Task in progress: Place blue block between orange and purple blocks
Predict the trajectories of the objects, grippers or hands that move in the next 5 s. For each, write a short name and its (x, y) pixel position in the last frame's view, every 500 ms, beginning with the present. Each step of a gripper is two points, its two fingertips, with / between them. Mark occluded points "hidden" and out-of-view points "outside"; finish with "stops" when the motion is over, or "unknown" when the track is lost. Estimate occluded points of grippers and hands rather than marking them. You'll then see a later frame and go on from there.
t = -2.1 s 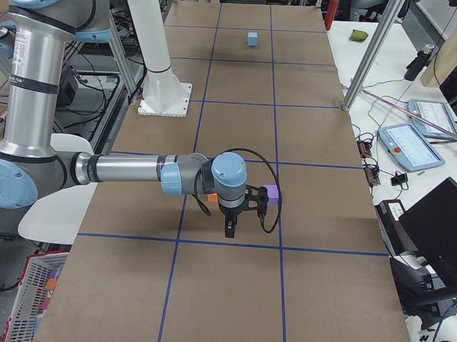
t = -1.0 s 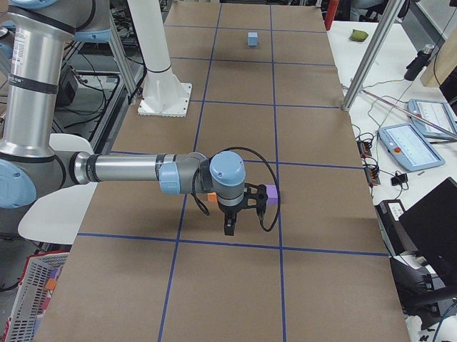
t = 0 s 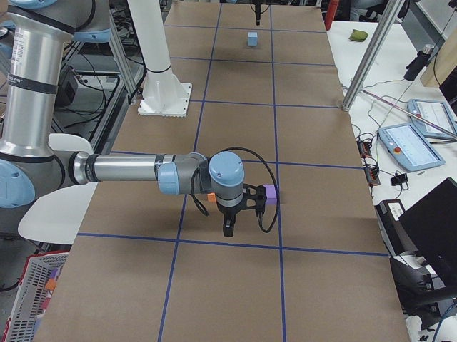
light blue block: (252, 39) (252, 39) (252, 39) (252, 39) (252, 39) (252, 39) (253, 42) (255, 46) (256, 52) (255, 68) (253, 83)
robot's left gripper: (258, 19)/(258, 25) (256, 29)/(255, 36) (254, 33)/(253, 40) (253, 33)/(252, 40) (253, 34)/(252, 41) (252, 36)/(252, 43) (252, 37)/(252, 41) (257, 33)/(257, 37) (254, 53)/(255, 58) (252, 77)/(253, 83) (252, 91)/(252, 98)

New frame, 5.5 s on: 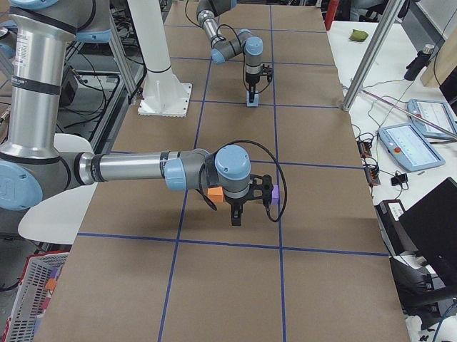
light blue block: (252, 99) (252, 99) (252, 99) (252, 99) (252, 99) (252, 99) (252, 99) (252, 99) (252, 99) (252, 99) (253, 86)
robot's left gripper: (252, 97)/(252, 103) (253, 92)/(252, 102) (257, 75)/(257, 84) (262, 50)/(261, 60) (263, 32)/(261, 41) (266, 19)/(263, 29) (268, 13)/(264, 23) stops
robot's right gripper: (239, 195)/(238, 220) (243, 186)/(243, 210) (261, 163)/(263, 186) (274, 113)/(274, 132) (262, 82)/(261, 95) (257, 80)/(258, 91) (254, 85)/(255, 95) (254, 89)/(255, 99) (253, 93)/(254, 103) (251, 97)/(253, 106) (253, 86)/(254, 93)

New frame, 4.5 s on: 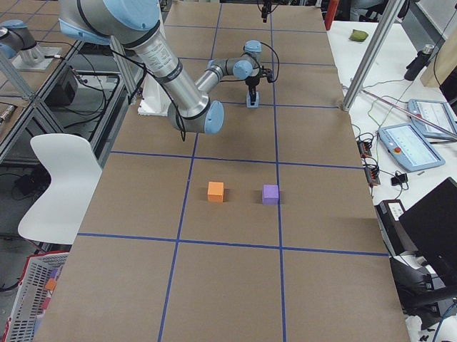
light blue block: (252, 99) (253, 85) (252, 99) (251, 133) (249, 164) (248, 173) (246, 181) (244, 189) (244, 191) stops
robot's left gripper: (269, 13)/(264, 23) (268, 14)/(264, 23) (268, 9)/(264, 18) (268, 5)/(265, 14) stops
robot's right gripper: (251, 97)/(253, 106) (253, 86)/(254, 92) (256, 81)/(256, 90) (258, 120)/(258, 131) (249, 161)/(248, 173) (246, 182)/(246, 194) (242, 178)/(242, 190) (243, 184)/(243, 195) (242, 189)/(243, 200) (244, 182)/(244, 199) (251, 171)/(252, 189)

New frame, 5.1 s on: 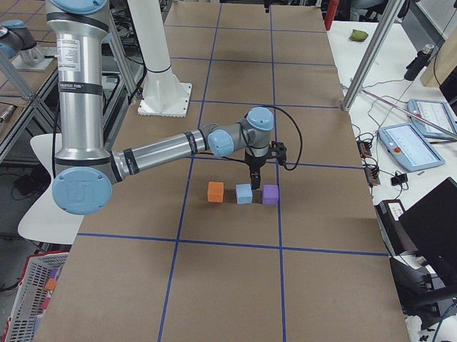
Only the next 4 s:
robot's left gripper: (270, 5)/(267, 14) (270, 2)/(266, 11) outside outside outside stops
robot's right gripper: (252, 171)/(254, 189) (252, 194)/(258, 215) (236, 209)/(240, 234) (233, 215)/(233, 241) (239, 209)/(239, 234) stops

